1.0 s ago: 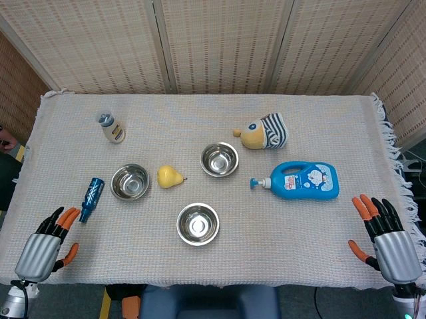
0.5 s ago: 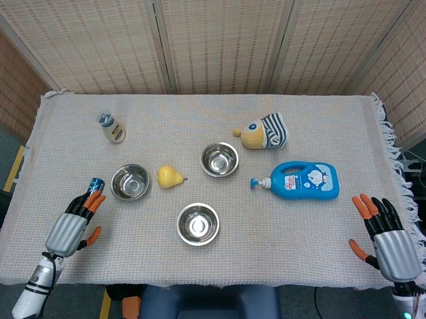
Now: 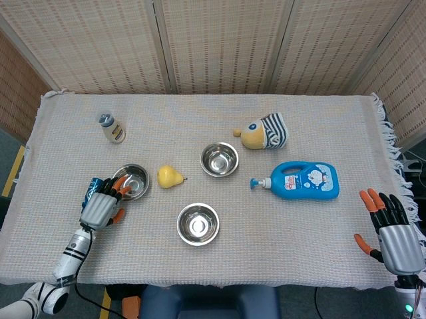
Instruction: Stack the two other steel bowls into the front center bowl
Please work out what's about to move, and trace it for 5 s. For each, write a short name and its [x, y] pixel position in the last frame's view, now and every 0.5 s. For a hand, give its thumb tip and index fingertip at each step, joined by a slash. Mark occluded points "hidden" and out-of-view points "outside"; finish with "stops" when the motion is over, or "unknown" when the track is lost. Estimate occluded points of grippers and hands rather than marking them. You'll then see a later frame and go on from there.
steel bowl: [130, 182] [135, 182] [165, 208] [194, 224] [198, 224] stops
steel bowl: [220, 159] [220, 159] [220, 159] [220, 159] [220, 159] [220, 159] [220, 159] [219, 160] [202, 171] [207, 223] [198, 223]
left robot hand: [122, 210]/[130, 188] [131, 203]/[133, 189] [159, 228]/[161, 216] [182, 243]/[189, 232] [175, 244]/[190, 223] [132, 236]/[143, 207] [109, 230]/[115, 199] [100, 227]/[104, 195] [102, 227]/[106, 196] [106, 231]/[111, 200] [98, 233]/[101, 201]
right robot hand: [355, 235]/[361, 192] [354, 237]/[359, 193] [352, 243]/[356, 199] [351, 245]/[355, 201] [333, 235]/[330, 191] [273, 200]/[261, 164] [238, 181]/[230, 158] [221, 179]/[217, 163] [206, 193]/[201, 179] [218, 242]/[207, 231] [216, 237]/[192, 212]

